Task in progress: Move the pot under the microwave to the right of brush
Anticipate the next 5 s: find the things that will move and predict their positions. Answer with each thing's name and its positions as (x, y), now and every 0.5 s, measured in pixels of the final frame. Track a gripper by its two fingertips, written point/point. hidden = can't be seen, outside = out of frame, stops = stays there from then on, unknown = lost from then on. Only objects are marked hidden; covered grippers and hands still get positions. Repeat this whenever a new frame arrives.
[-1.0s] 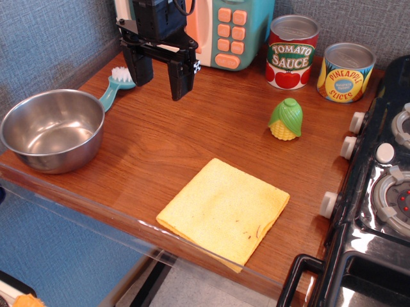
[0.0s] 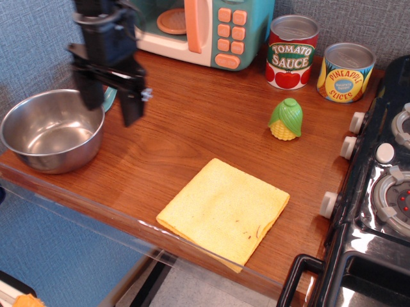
steel pot: (53, 130) (53, 130) (53, 130) (52, 129) (51, 120) (118, 95) (186, 70) (188, 77) (186, 88) stops
black robot gripper: (94, 108)/(129, 123) (72, 118)/(107, 137) (74, 145)/(109, 160) (81, 143)/(99, 155) (81, 134)/(92, 142) (149, 110)/(159, 117) (217, 86)/(226, 91) (218, 93)/(227, 99) (214, 98)/(223, 103) (201, 71)/(229, 80) (186, 56)/(225, 68)

